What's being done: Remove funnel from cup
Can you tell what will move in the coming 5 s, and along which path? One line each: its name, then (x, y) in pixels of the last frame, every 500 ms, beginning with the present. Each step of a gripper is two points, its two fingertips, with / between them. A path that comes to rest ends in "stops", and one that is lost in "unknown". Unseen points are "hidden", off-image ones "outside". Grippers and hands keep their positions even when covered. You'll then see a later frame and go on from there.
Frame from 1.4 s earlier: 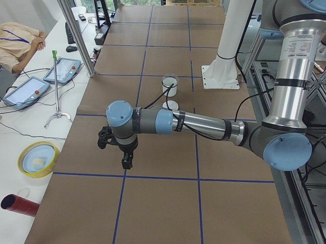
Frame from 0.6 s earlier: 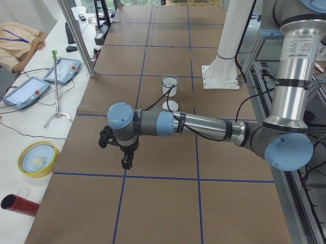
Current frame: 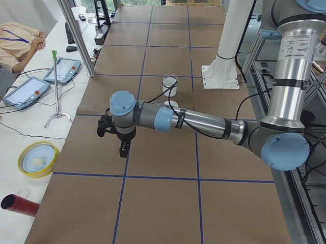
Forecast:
clear glass funnel: (170, 81) (170, 81) (170, 81) (170, 81) (170, 81) (170, 81) (170, 81) (169, 78) (165, 68) (153, 66) (135, 70)
robot's left gripper: (126, 155)/(131, 138) (130, 119)/(130, 104) (144, 91)/(142, 79) (159, 76)/(156, 67) (172, 78)/(169, 71) (170, 81)/(169, 74) (169, 79)/(169, 76) (170, 75)/(170, 75) (167, 65)/(167, 64) (152, 58)/(151, 58) (133, 63)/(133, 63)

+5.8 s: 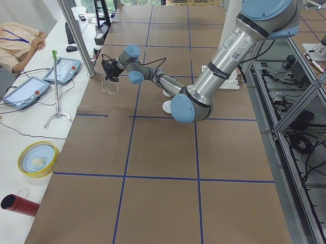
clear glass funnel: (110, 87) (112, 90) (113, 94) stops
robot's left gripper: (107, 80)/(107, 80) (108, 86)/(108, 85) (111, 88)/(111, 88) (113, 90)/(111, 84) (120, 87)/(116, 76) (134, 83)/(131, 73) (149, 86)/(146, 76) (164, 95)/(161, 85) (173, 106)/(170, 95) (172, 107)/(169, 98) (172, 107)/(170, 99)

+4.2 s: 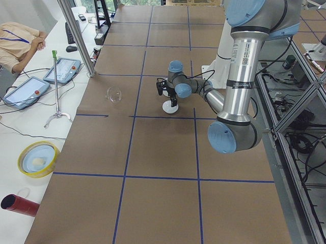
white round lid: (170, 107) (170, 107) (170, 106) (170, 102) (170, 96) (168, 88) (166, 81) (167, 81) stops
robot's left gripper: (173, 107)/(170, 97) (172, 107)/(169, 99) (172, 107)/(170, 100) (171, 104)/(170, 101) (171, 96)/(170, 92) (168, 83)/(166, 80) (168, 80)/(166, 77) (169, 80)/(167, 77) stops

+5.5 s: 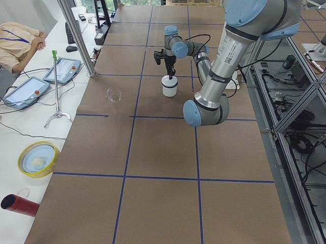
robot's left gripper: (171, 79)/(169, 77) (171, 80)/(169, 77) (172, 81)/(169, 73) (166, 80)/(163, 71) (148, 83)/(148, 74) (128, 105)/(132, 94) (119, 142)/(125, 127) (131, 163)/(135, 145) (133, 165)/(136, 147) (134, 166)/(137, 147) (135, 170)/(138, 151)

